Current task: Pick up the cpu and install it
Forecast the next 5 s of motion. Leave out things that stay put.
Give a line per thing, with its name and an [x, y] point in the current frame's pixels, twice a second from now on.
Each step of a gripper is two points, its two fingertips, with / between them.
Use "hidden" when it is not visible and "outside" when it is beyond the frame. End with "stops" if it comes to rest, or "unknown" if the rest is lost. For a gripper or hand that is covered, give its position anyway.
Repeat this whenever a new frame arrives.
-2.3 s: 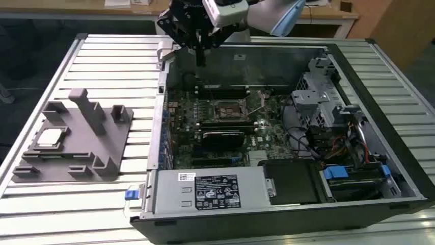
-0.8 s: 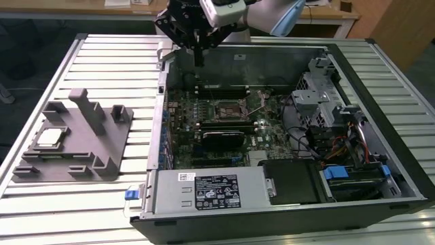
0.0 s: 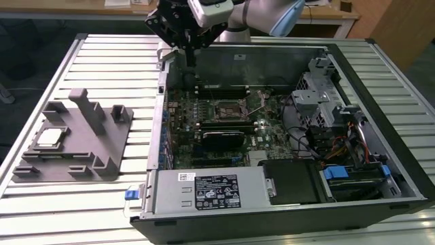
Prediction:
gripper: [191, 64]/[191, 64] [186, 64]/[185, 64] [180, 64]/[180, 64] [175, 64]/[174, 64] [169, 64]/[169, 64] [164, 64]/[163, 64] [158, 64]/[158, 64] [152, 64]/[151, 64] [145, 64]/[144, 64] [137, 64]/[137, 64] [130, 64]/[130, 64]

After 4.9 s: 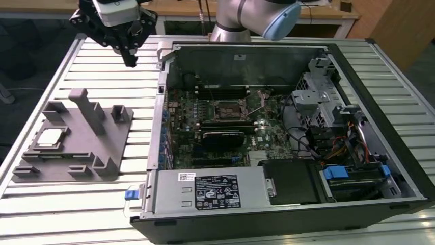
gripper: [132, 64]/[131, 64] [124, 64]/[123, 64] [116, 64]/[116, 64] [108, 64]/[108, 64] [101, 64]/[101, 64] [94, 64]/[94, 64] [87, 64]/[87, 64] [81, 65]/[81, 65] [76, 66]/[75, 66] [71, 68]/[71, 68] [68, 70]/[68, 70]

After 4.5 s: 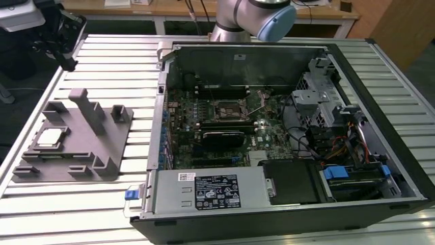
gripper: [71, 68]/[71, 68] [68, 70]/[68, 70] [66, 73]/[66, 72] [64, 75]/[64, 75] [62, 78]/[62, 78] [60, 81]/[60, 81] [58, 83]/[57, 83] [55, 86]/[55, 86] [53, 88]/[53, 88] [51, 90]/[51, 90] [49, 92]/[49, 92]

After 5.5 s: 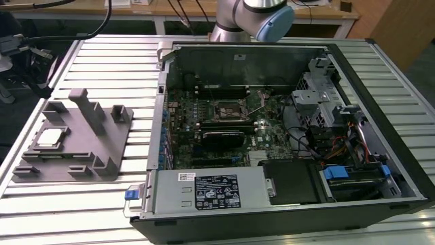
gripper: [47, 95]/[47, 95] [46, 97]/[46, 97] [44, 99]/[44, 99] [43, 101]/[43, 101] [43, 101]/[43, 101] [43, 101]/[43, 101] [43, 102]/[43, 102] [44, 102]/[43, 102] [44, 104]/[44, 104] [45, 106]/[44, 106] [45, 109]/[44, 109]

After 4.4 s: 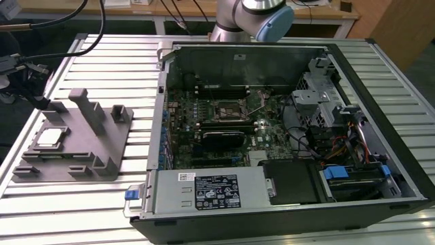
gripper: [45, 106]/[44, 106] [45, 108]/[44, 108] [44, 111]/[44, 111] [44, 113]/[44, 113] [43, 116]/[43, 116] [43, 118]/[42, 118] [42, 120]/[42, 120] [42, 123]/[42, 123] [43, 125]/[42, 125] [43, 127]/[43, 127] [43, 129]/[43, 129]

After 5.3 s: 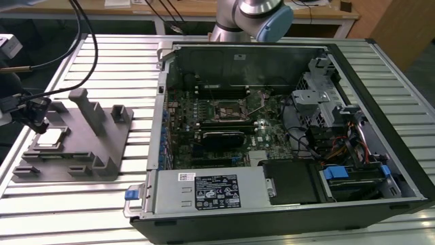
gripper: [44, 130]/[43, 130] [44, 132]/[44, 132] [45, 134]/[45, 134] [46, 135]/[45, 135] [46, 136]/[46, 136] [47, 136]/[47, 136] [47, 136]/[47, 136] [47, 137]/[47, 137] [48, 138]/[47, 138] [50, 138]/[45, 138] [53, 138]/[41, 137]

